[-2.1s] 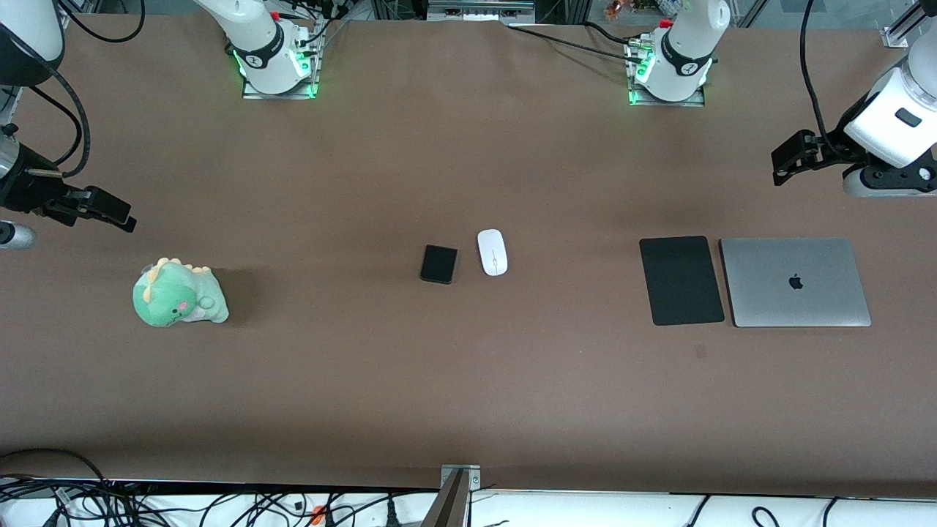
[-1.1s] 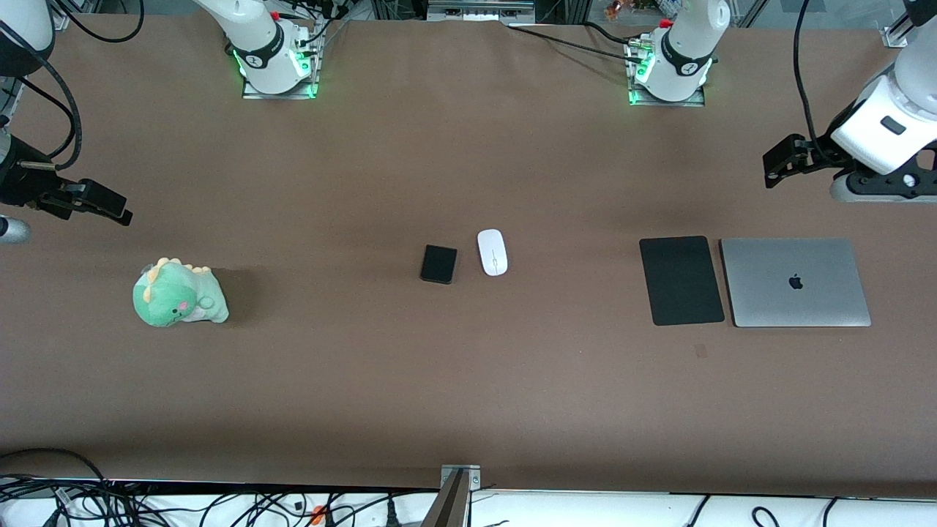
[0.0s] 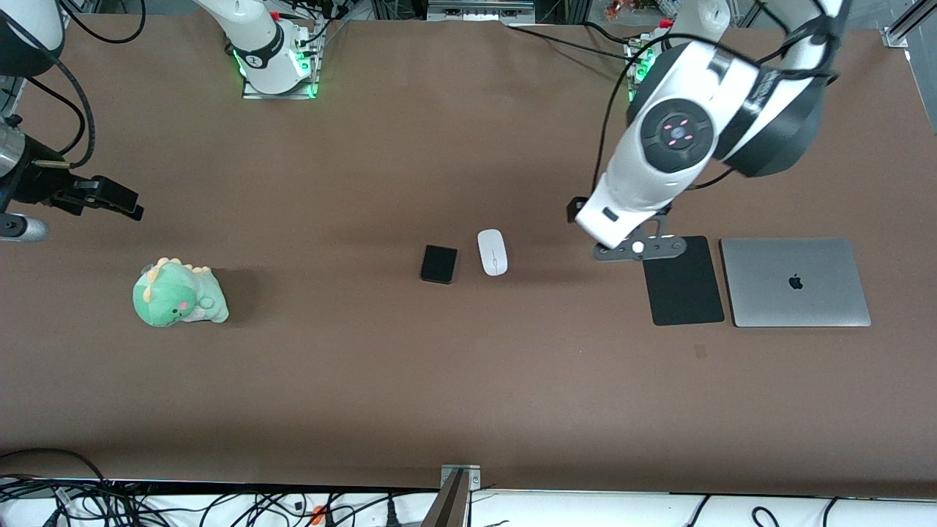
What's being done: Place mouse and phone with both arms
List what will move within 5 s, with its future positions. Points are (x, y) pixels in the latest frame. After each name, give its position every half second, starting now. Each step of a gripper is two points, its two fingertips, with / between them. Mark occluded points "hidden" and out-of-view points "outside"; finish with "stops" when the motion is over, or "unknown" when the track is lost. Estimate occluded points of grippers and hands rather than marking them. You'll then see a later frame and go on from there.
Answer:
white computer mouse: (492, 252) (492, 252) (492, 252) hidden hidden hidden hidden hidden hidden hidden (681, 275)
robot's left gripper: (586, 220)/(637, 216) (537, 242)/(583, 233) (496, 252)/(538, 240) (484, 256)/(523, 244) (479, 259)/(516, 248) (478, 260)/(513, 248) (478, 261)/(511, 250) (485, 264)/(508, 256) (516, 277)/(541, 268) (601, 287)/(630, 279) (675, 290)/(705, 284)
robot's right gripper: (84, 210)/(138, 215) (106, 196)/(159, 200) (116, 194)/(167, 198) (127, 202)/(177, 205) (131, 201)/(182, 205) (132, 201)/(182, 204) (132, 202)/(182, 205) (134, 198)/(184, 201) (136, 197)/(186, 200) (162, 199)/(211, 200) (233, 214)/(281, 220)

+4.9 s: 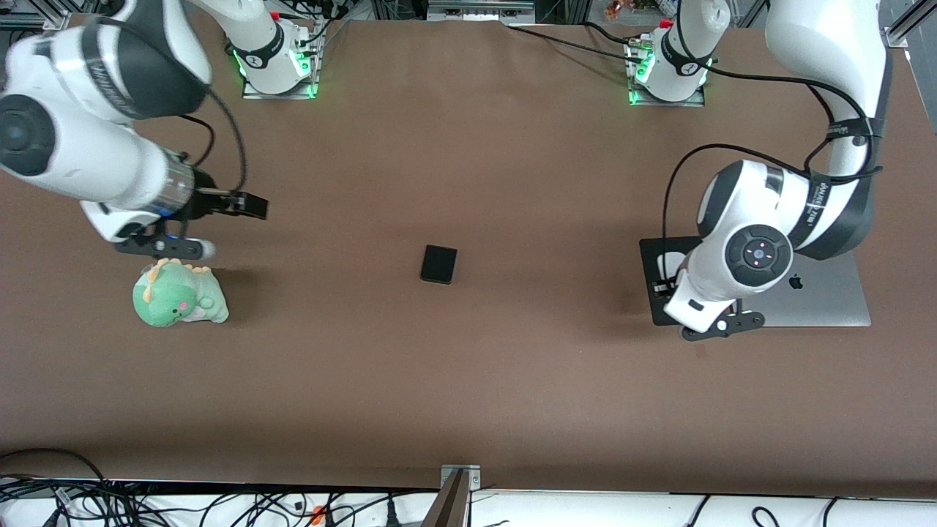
white computer mouse: (674, 274) (704, 280) (698, 286) (691, 285) stops
small black folded phone: (438, 263) (438, 263) (438, 263) (438, 263) (438, 263) (438, 263) (438, 263) (422, 269) (375, 284) (309, 292) (273, 299)
robot's left gripper: (662, 290)/(692, 284) (695, 292)/(723, 286) (688, 297)/(713, 291) (681, 293)/(706, 288) (674, 292)/(701, 288) (673, 297)/(713, 289) (715, 297)/(763, 286) (759, 283)/(814, 270) (799, 232)/(862, 223) (816, 199)/(881, 192) (817, 192)/(883, 184)
robot's right gripper: (212, 209)/(260, 213) (295, 234)/(341, 242) (374, 253)/(416, 260) (409, 257)/(447, 263) (421, 261)/(458, 267) (421, 264)/(458, 269) (423, 265)/(457, 269) (422, 267)/(452, 270) (362, 286)/(396, 287) (287, 295)/(323, 297) (253, 302)/(287, 305)

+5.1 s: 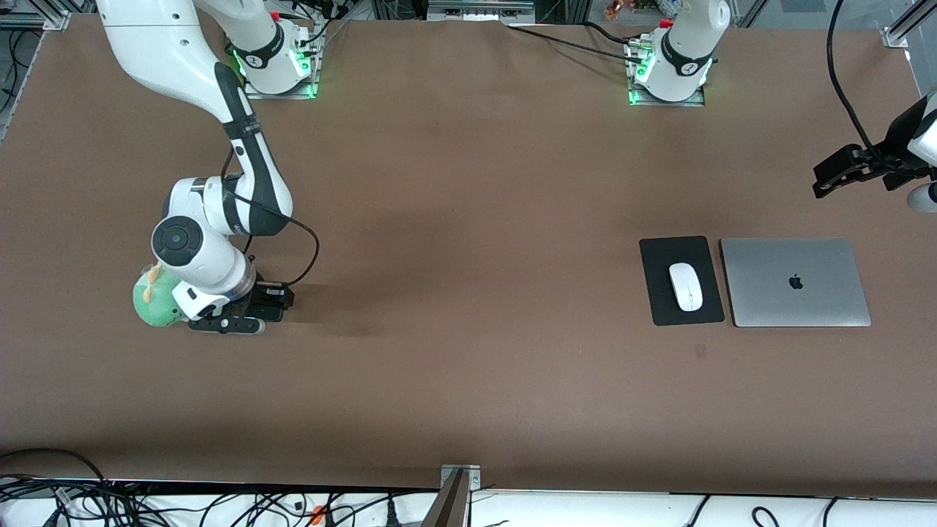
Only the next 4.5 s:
robot's left gripper: (817, 192)/(882, 184) (817, 191)/(882, 184) (817, 191)/(882, 184) (817, 191)/(882, 184) (813, 191)/(878, 184) (807, 186)/(870, 179) (806, 182)/(870, 179) stops
robot's right gripper: (250, 303)/(283, 305) (253, 297)/(284, 301) (253, 294)/(290, 297) (256, 295)/(293, 300) (205, 295)/(246, 297) (133, 265)/(180, 265) (89, 232)/(141, 232) (76, 197)/(128, 197) stops

